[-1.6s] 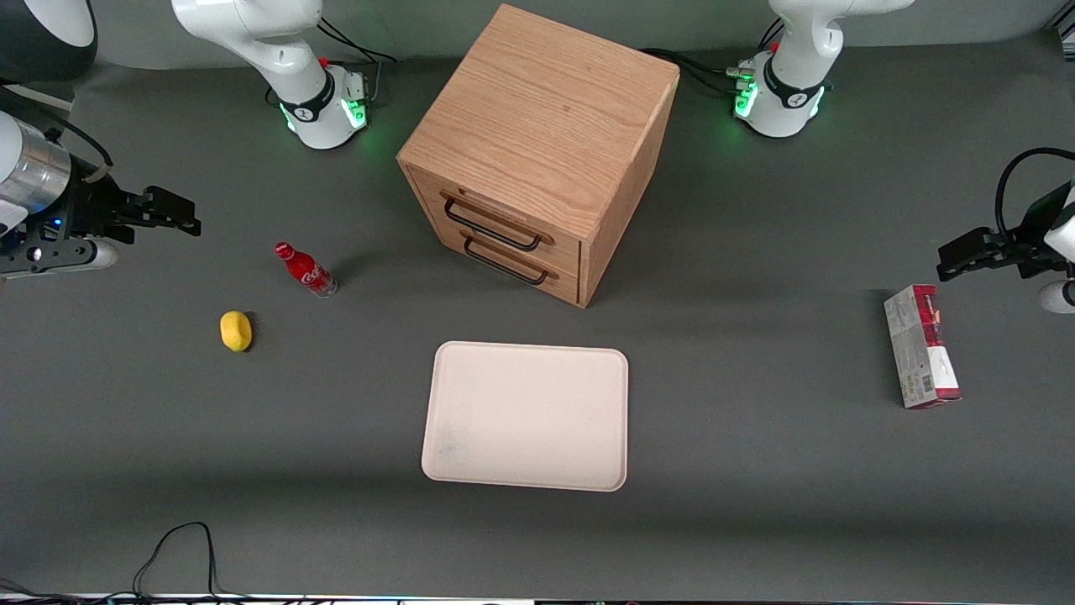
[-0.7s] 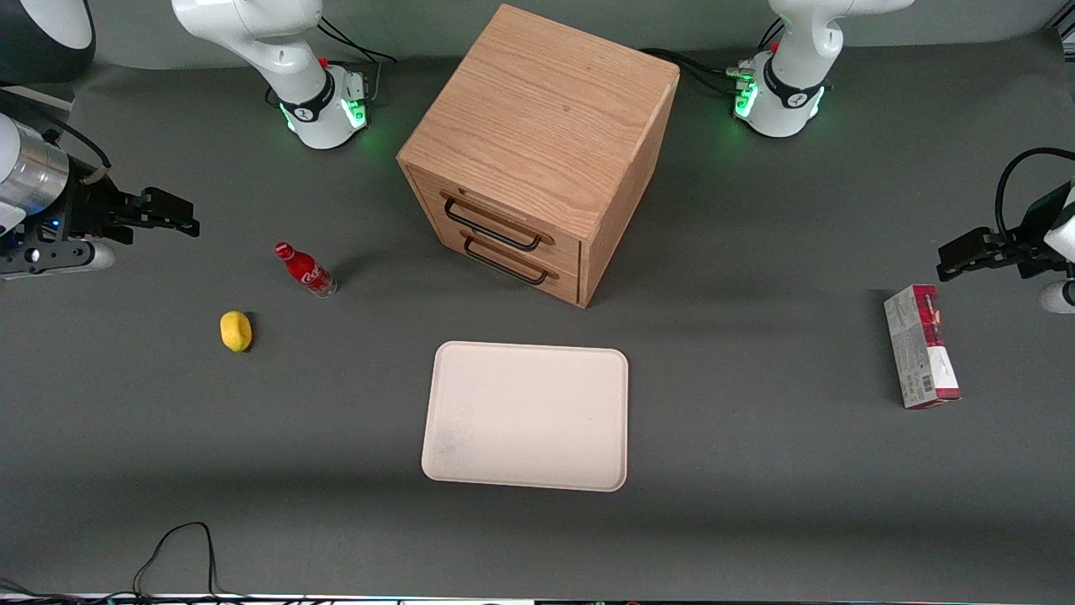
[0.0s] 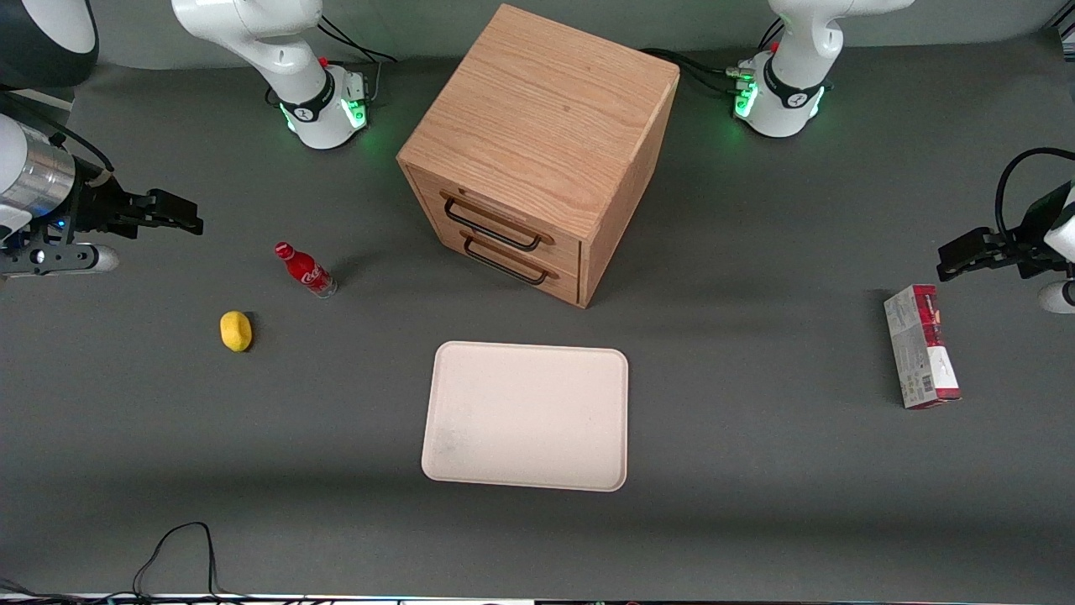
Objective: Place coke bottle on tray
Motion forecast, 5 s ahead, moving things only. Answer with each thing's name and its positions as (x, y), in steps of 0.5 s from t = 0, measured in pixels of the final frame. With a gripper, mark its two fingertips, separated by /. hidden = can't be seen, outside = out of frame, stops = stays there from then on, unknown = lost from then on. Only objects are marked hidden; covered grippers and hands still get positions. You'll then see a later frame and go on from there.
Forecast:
red coke bottle: (306, 269) (306, 269) (306, 269) (306, 269) (306, 269) (306, 269) (306, 269) (307, 271) (301, 273) (268, 268) (247, 272)
gripper: (140, 232)/(200, 228) (146, 226)/(206, 222) (170, 170)/(228, 163) (209, 206)/(261, 200) (249, 249)/(296, 245) (265, 261)/(309, 257) (268, 261)/(308, 257) (282, 259)/(297, 257) (279, 258)/(294, 257) (235, 254)/(252, 253) (185, 249)/(204, 249)

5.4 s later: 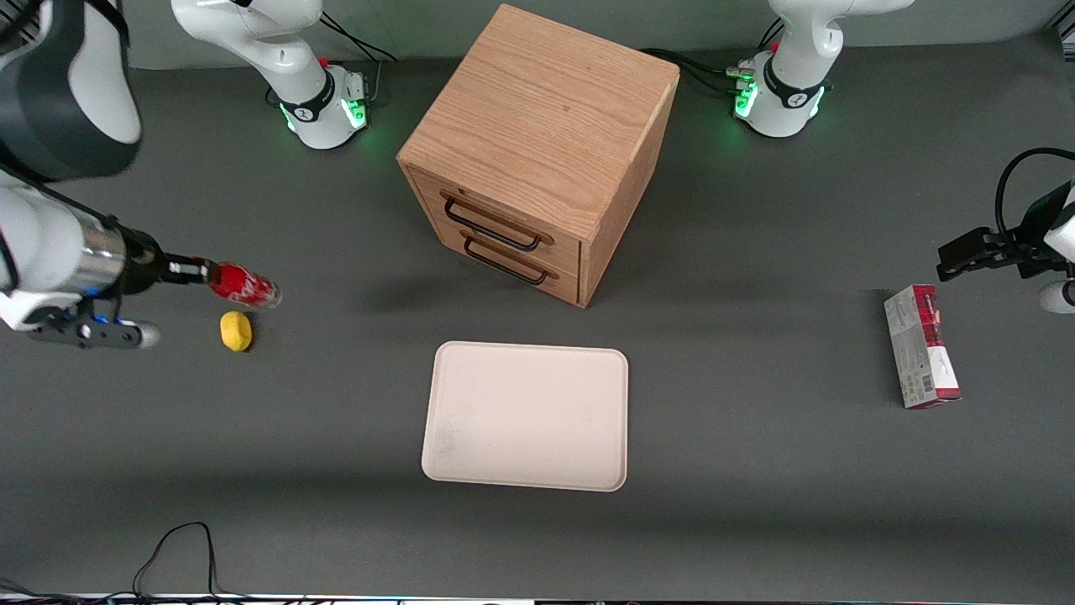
red coke bottle: (240, 284) (347, 390) (400, 419) (418, 429) (432, 436) (438, 436) stops
gripper: (199, 276)/(219, 277) (323, 382)/(339, 389) (379, 409)/(393, 419) (402, 417)/(415, 427) (415, 418)/(430, 426) (425, 419)/(440, 426) (418, 417)/(446, 431) (409, 413)/(455, 435) (360, 388)/(411, 408) (226, 298)/(285, 303) (172, 224)/(231, 219)

